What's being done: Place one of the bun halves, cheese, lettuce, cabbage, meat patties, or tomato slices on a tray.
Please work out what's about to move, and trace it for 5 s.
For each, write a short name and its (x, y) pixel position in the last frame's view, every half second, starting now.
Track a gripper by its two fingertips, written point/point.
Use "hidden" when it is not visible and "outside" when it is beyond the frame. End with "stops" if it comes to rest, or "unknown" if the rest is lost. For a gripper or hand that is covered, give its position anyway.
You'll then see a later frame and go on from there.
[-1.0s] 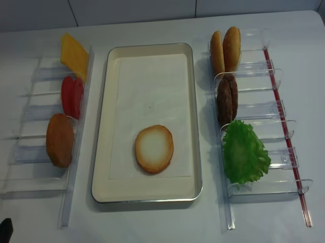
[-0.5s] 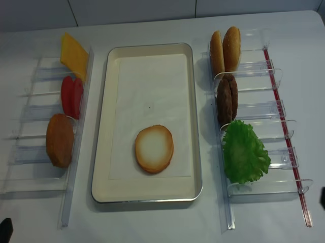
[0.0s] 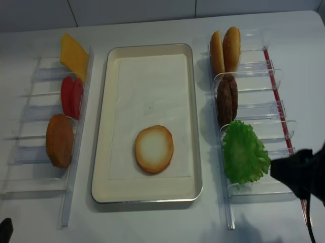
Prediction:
round green lettuce leaf: (245, 152) (245, 152) (244, 152) (243, 153) (210, 139) (159, 119) (147, 141) (147, 149) (150, 149) (151, 150) (153, 147)
robot's right gripper: (290, 170)/(317, 172) (267, 158)/(290, 161) (250, 159)/(272, 159) (248, 158)/(259, 159) (238, 115)/(241, 115) (148, 110)/(150, 110) (126, 132)/(128, 132) (146, 134)/(149, 134) (151, 136)/(153, 135) (151, 138)/(153, 138) (143, 140)/(166, 136)

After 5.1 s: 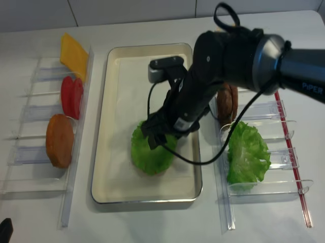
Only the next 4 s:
robot's right gripper: (143, 138)/(168, 132) (160, 107)/(188, 97) (188, 63)/(217, 52) outside outside outside outside outside outside

